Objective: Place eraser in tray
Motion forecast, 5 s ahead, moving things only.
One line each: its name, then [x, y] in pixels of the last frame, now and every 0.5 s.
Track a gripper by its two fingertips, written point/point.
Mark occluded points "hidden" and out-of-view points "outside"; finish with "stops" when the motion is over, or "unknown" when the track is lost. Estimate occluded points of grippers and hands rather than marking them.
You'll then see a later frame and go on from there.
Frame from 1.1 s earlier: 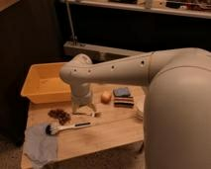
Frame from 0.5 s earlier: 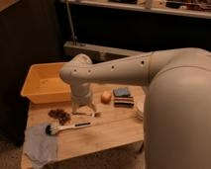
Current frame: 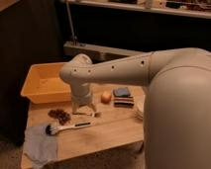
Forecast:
robot's right gripper: [74, 111]/[95, 109] [74, 111]/[95, 109] [74, 111]/[95, 109] [77, 109]/[97, 103] [90, 96]/[105, 83] [95, 92]/[108, 79] [106, 101]/[119, 89] [115, 103]/[126, 92] [117, 104]/[127, 93] [121, 107]/[130, 95] [122, 105]/[130, 93]

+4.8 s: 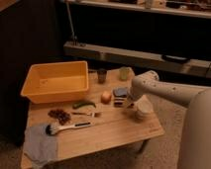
striped eraser: [124, 102] [124, 102] [123, 102] [118, 103] [115, 103] [112, 94] [109, 84] [104, 74] [94, 65] [82, 57] [76, 61]
red-yellow apple: [106, 97] [106, 97] [106, 97] [106, 97] [103, 96] [102, 95] [102, 94] [101, 94] [100, 93] stops
robot's right gripper: [122, 105]/[130, 93] [122, 106]/[129, 94] [122, 108]/[129, 96] [122, 106]/[124, 102] [120, 104]/[120, 103] [121, 97]/[122, 96] [116, 87]/[116, 86] [110, 73]/[110, 72] [102, 65]/[102, 64] [90, 58]/[90, 57] [79, 66]/[80, 61]

